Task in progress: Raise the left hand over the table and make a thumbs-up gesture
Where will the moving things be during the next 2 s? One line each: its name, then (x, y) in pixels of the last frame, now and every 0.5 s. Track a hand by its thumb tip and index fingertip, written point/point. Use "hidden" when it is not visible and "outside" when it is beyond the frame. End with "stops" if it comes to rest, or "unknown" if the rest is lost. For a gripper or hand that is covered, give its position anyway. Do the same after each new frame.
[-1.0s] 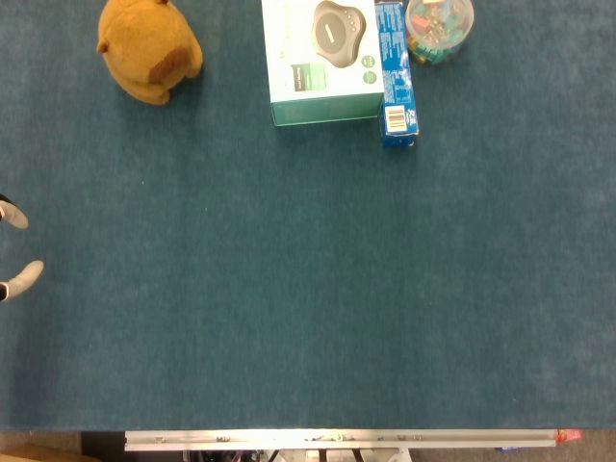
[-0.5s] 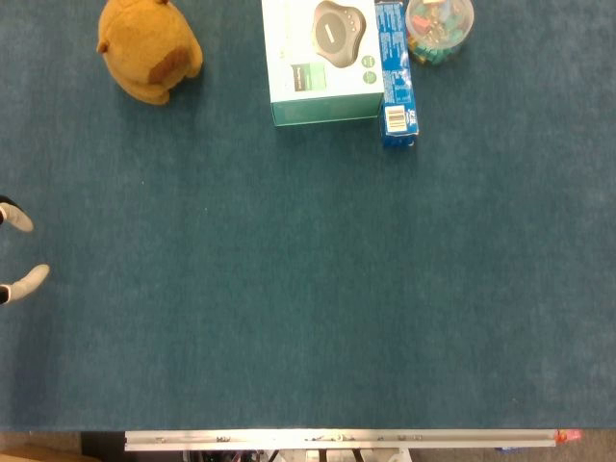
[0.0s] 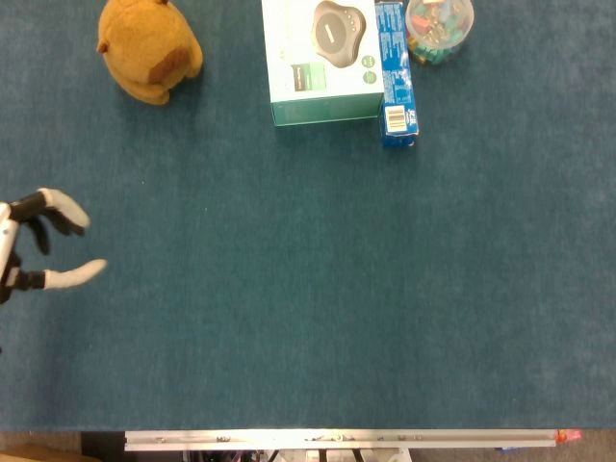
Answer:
five-fingered robot hand: (104, 263)/(88, 225) (172, 238)/(148, 235) (180, 202)/(161, 254) (173, 204)/(162, 274) (173, 207)/(163, 279)

